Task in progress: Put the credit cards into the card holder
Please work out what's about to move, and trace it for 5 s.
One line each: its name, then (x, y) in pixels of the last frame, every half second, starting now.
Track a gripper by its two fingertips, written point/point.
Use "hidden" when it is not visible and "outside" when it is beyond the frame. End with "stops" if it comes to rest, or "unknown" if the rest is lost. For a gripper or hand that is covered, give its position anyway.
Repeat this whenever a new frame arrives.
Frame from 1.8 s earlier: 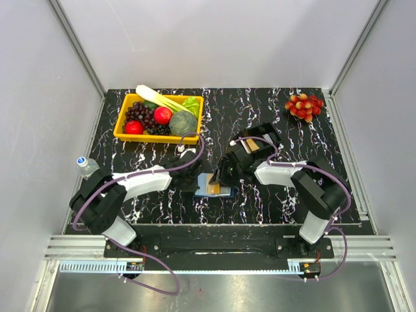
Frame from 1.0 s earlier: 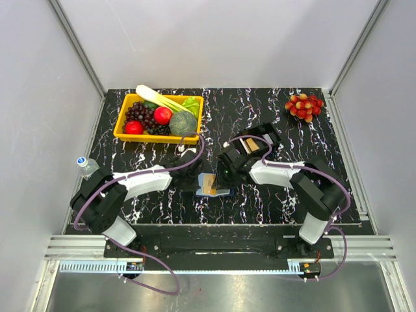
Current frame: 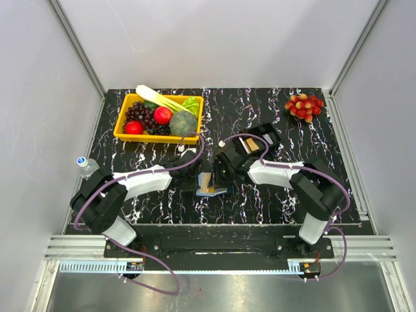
blue card holder: (214, 185) (213, 185) (213, 184) (213, 183) (213, 183) (213, 183) (212, 183) (211, 183) (211, 178) (210, 173) (210, 171)
gold credit card: (208, 183) (206, 183) (206, 183) (206, 182) (206, 182) (205, 182) (205, 182) (203, 182) (203, 177) (203, 171) (203, 170)
left gripper: (198, 189)/(199, 184) (198, 189)/(199, 184) (198, 189)/(198, 184) (197, 187)/(198, 182) (197, 187)/(198, 182) (197, 187)/(198, 182) (196, 187)/(197, 182) (195, 187)/(196, 182) (195, 181)/(195, 176) (194, 175)/(194, 171) (194, 173)/(194, 168)
right gripper: (209, 187)/(215, 187) (206, 186)/(212, 187) (212, 175)/(218, 177) (208, 177)/(215, 179) (204, 182)/(211, 183) (205, 182)/(213, 183) (205, 181)/(213, 183) (205, 181)/(213, 183) (226, 157)/(233, 160) (244, 136)/(252, 139) (239, 139)/(248, 142)

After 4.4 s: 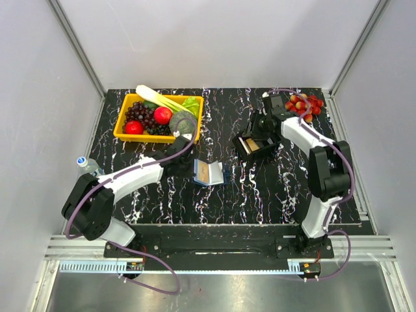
blue card holder: (210, 174) (210, 171) (210, 170) (206, 168) (204, 166) stops
gold credit card: (203, 172) (203, 170) (203, 169) (200, 166) (198, 165) stops
left gripper: (194, 175)/(194, 171) (194, 173)/(194, 169) (194, 172)/(194, 168) (191, 170)/(192, 165) (189, 167)/(190, 163) stops
right gripper: (244, 136)/(252, 138) (240, 139)/(249, 141) (240, 137)/(250, 139) (251, 133)/(259, 135) (255, 133)/(262, 135) (254, 136)/(260, 139) (253, 136)/(261, 140) (250, 135)/(260, 140) (251, 135)/(260, 139) (254, 134)/(261, 137) (257, 133)/(262, 135)

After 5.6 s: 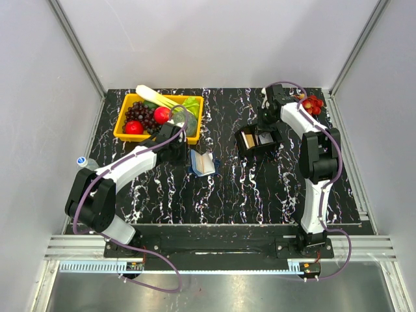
black card box: (258, 139) (254, 139) (254, 139) (254, 139) (256, 146) (263, 157) (270, 169) (271, 171) (269, 171) (268, 170) (263, 166)
gold credit card: (250, 140) (245, 140) (245, 140) (245, 140) hidden hidden (263, 165) (263, 167) (261, 164) (260, 164) (252, 161)
right gripper: (257, 131)/(262, 133) (258, 131)/(262, 133) (263, 128)/(267, 131) (242, 128)/(253, 131) (237, 146)/(249, 147) (240, 158)/(252, 158) (247, 167)/(259, 165) (259, 166)/(269, 166) (273, 162)/(281, 168) (278, 168)/(285, 174) (278, 166)/(284, 169)

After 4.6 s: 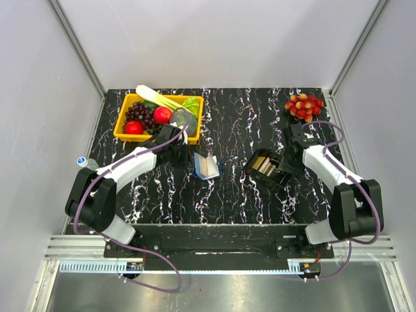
black card box: (267, 169) (262, 165) (258, 161) (254, 158) (254, 158) (254, 158) (253, 157) (253, 157) (253, 158) (250, 159) (250, 159)
gold credit card: (259, 163) (251, 160) (245, 160) (241, 160) (240, 160) (240, 160) (241, 160) (243, 161) stops
right gripper: (279, 168)/(285, 174) (277, 165)/(283, 168) (271, 157)/(279, 163) (263, 146)/(274, 157) (259, 136)/(271, 145) (249, 139)/(259, 141) (241, 150)/(253, 152) (236, 153)/(249, 155) (229, 157)/(243, 157) (226, 158)/(238, 158) (226, 158)/(238, 158)

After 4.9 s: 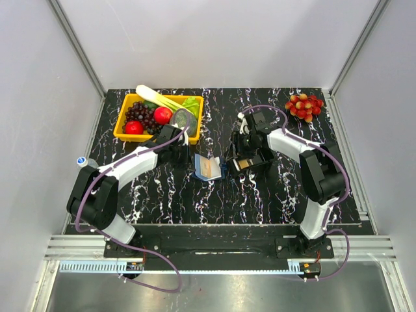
black card box: (250, 159) (248, 159) (247, 159) (248, 160) (246, 160) (245, 161) (243, 161) (239, 161) stops
gold credit card: (243, 163) (242, 162) (241, 162) (241, 163) (240, 164) (238, 163) (237, 163) (234, 163) (231, 157) stops
right gripper: (226, 158)/(238, 158) (228, 156)/(237, 156) (228, 156)/(238, 156) (225, 157)/(237, 158) (225, 158)/(236, 158) (225, 158)/(235, 157) (226, 156)/(235, 156) (226, 156)/(235, 156) (223, 157)/(233, 157) (220, 158)/(231, 158) (218, 159)/(229, 159)

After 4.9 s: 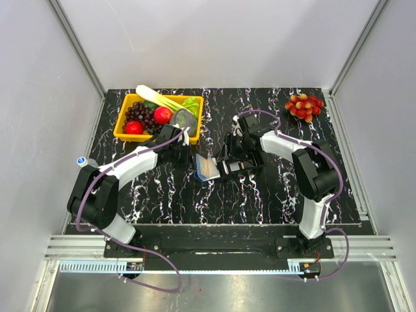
gold credit card: (230, 158) (230, 158) (229, 157) (227, 154) (227, 153) (227, 154) (227, 158) (228, 161) (228, 163) (227, 163) (217, 163)
right gripper: (218, 159)/(229, 159) (218, 161)/(229, 159) (219, 160)/(229, 158) (224, 156)/(230, 156) (226, 153)/(230, 155) (227, 153)/(231, 155) (229, 153)/(232, 154) (227, 156)/(231, 156) (226, 159)/(230, 159) (226, 159)/(230, 159) (218, 158)/(222, 159)

